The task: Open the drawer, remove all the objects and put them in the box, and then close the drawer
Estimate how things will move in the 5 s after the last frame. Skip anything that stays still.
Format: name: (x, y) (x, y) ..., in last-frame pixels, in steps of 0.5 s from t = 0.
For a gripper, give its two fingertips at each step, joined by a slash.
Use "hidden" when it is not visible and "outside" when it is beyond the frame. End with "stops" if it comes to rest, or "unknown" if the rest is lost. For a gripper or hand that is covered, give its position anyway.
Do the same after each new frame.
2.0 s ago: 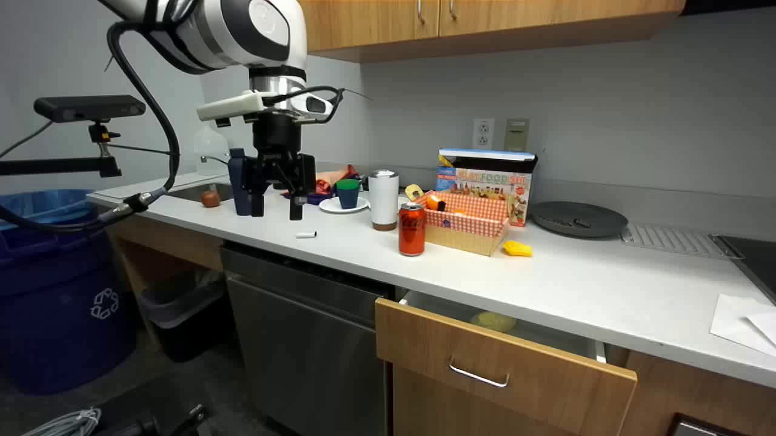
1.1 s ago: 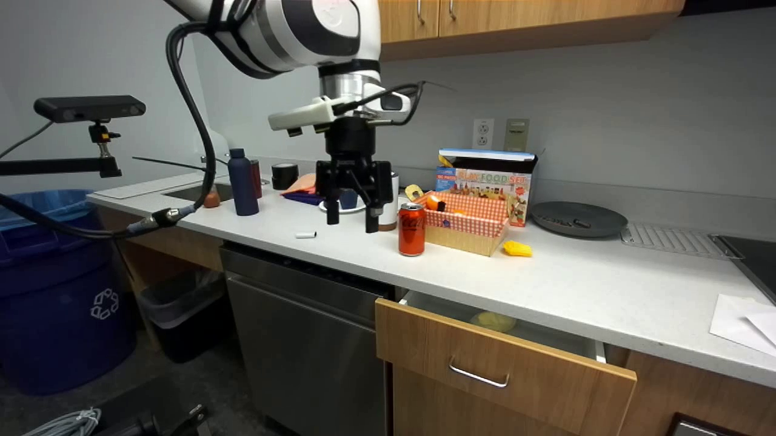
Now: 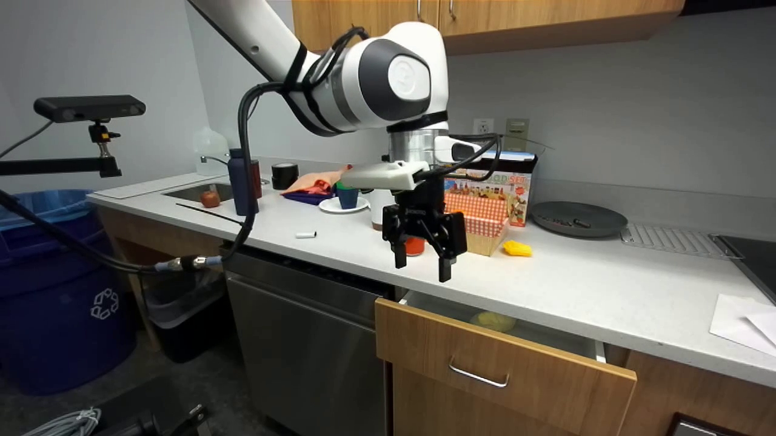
wooden drawer with white interior: (503, 354) (503, 354) (503, 354) (502, 355) (500, 359) (494, 369) (489, 373) stops
pale yellow plush banana: (492, 322) (492, 322) (492, 322) (491, 325) (489, 330) (484, 347) (481, 356) stops
gripper: (445, 279)/(404, 267) (485, 307)/(437, 295) (511, 315)/(465, 303) (506, 333)/(463, 317) (503, 349)/(461, 329) (492, 384)/(449, 358) (495, 383)/(450, 359) (491, 337)/(445, 322) (468, 347)/(424, 333) (461, 374)/(419, 358) (457, 379)/(433, 369)

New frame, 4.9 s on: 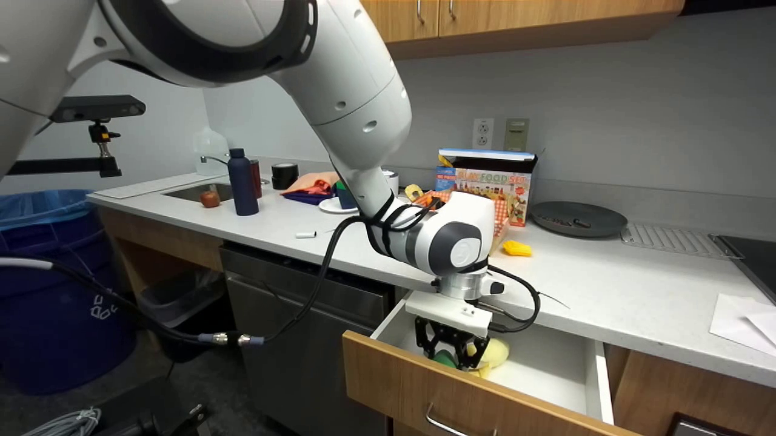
green plush vegetable: (443, 365) (443, 360) (468, 290) (489, 214) (497, 163) (484, 188) (479, 207) (472, 219) (470, 222) hidden hidden
gripper: (458, 379)/(431, 368) (452, 370)/(442, 366) (480, 304)/(469, 301) (511, 194)/(501, 196) (512, 154)/(503, 156) (494, 191)/(487, 191) (493, 192)/(473, 194) (499, 184)/(463, 188) (508, 206)/(469, 208) (520, 272)/(476, 266) (506, 314)/(464, 300)

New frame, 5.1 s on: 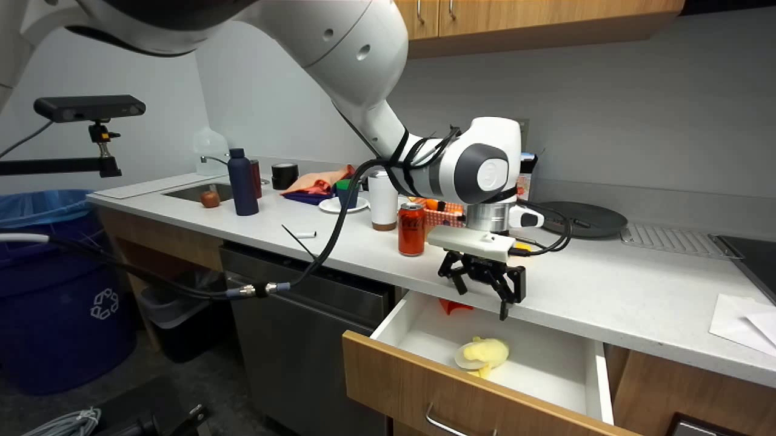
pale yellow plush banana: (481, 356) (481, 356) (481, 356) (481, 359) (481, 360) (482, 351) (500, 282) (508, 182) (483, 155) (470, 179) (457, 203)
gripper: (503, 317)/(461, 303) (482, 342)/(443, 323) (491, 356)/(452, 337) (488, 374)/(461, 359) (478, 374)/(472, 370) (471, 371)/(467, 368) (496, 297)/(491, 295) (510, 191)/(505, 191) (483, 167)/(479, 168) (467, 188)/(460, 188) (480, 185)/(453, 185)

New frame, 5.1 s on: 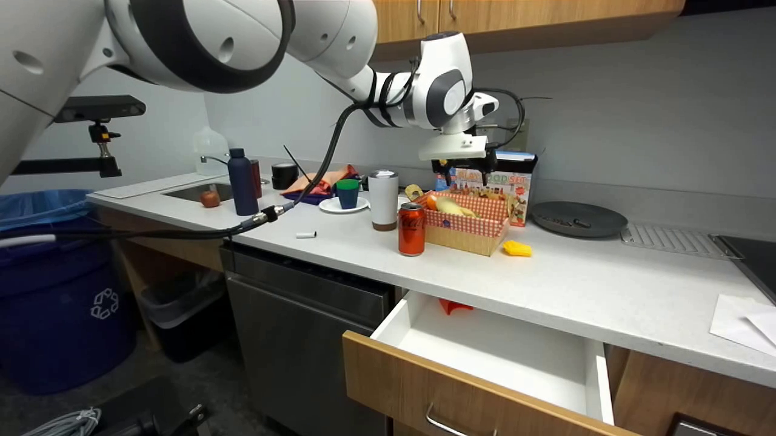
wooden drawer with white interior: (489, 373) (489, 373) (489, 373) (488, 373) (487, 375) (481, 380) (473, 388) (467, 394) stops
red toy fries carton: (456, 303) (456, 303) (456, 303) (456, 303) hidden hidden hidden hidden hidden hidden (422, 362)
gripper: (484, 183)/(452, 184) (495, 207)/(459, 205) (500, 249)/(459, 241) (469, 325)/(430, 307) (467, 375)/(426, 347) (466, 396)/(425, 365) outside/(397, 411) outside outside outside/(402, 403) (488, 327)/(455, 300)

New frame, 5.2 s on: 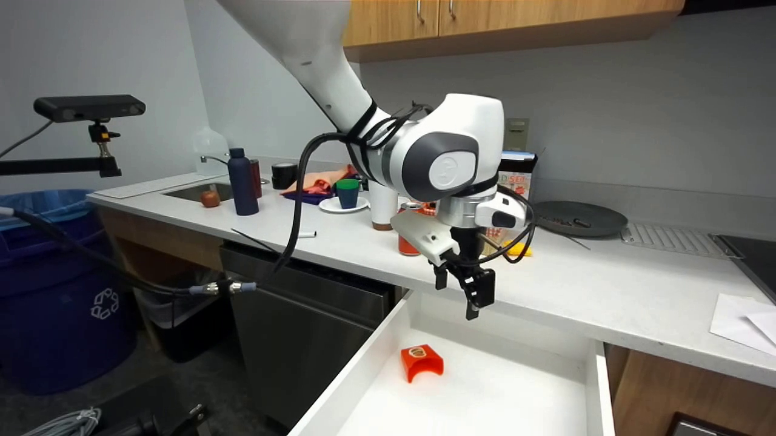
red toy fries carton: (422, 362) (422, 362) (422, 362) (422, 362) (422, 361) (420, 357) (420, 352) (425, 366) (444, 377) (497, 303) (522, 228)
gripper: (473, 318)/(443, 291) (455, 328)/(430, 298) (459, 348)/(433, 316) (441, 366)/(416, 333) (430, 367)/(404, 335) (424, 359)/(403, 334) (422, 350)/(415, 341) (425, 351)/(424, 351) (434, 381)/(433, 380) (495, 304)/(494, 304) (525, 217)/(524, 217)

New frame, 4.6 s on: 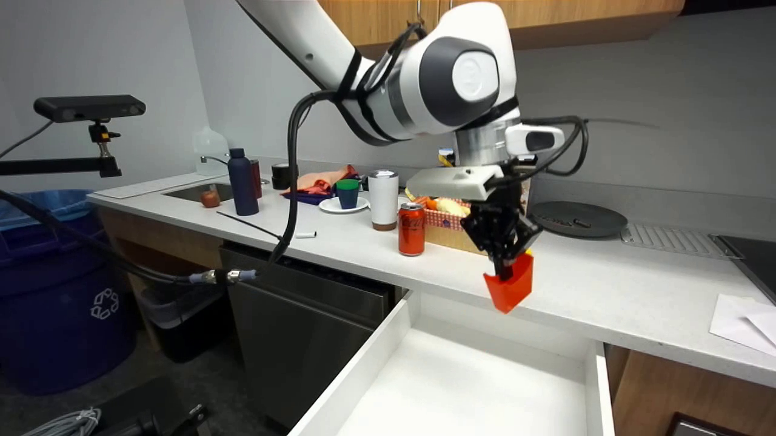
red toy fries carton: (509, 282) (525, 214) (506, 183) (477, 184) (487, 211) (490, 218) stops
gripper: (506, 280)/(505, 279) (525, 209)/(524, 209) (506, 173)/(505, 173) (475, 182)/(474, 182) (476, 195)/(460, 192) (480, 191)/(445, 185) (490, 198)/(451, 193) (477, 270)/(436, 255) (453, 354)/(410, 325) (432, 415)/(388, 373) (429, 417)/(385, 374)

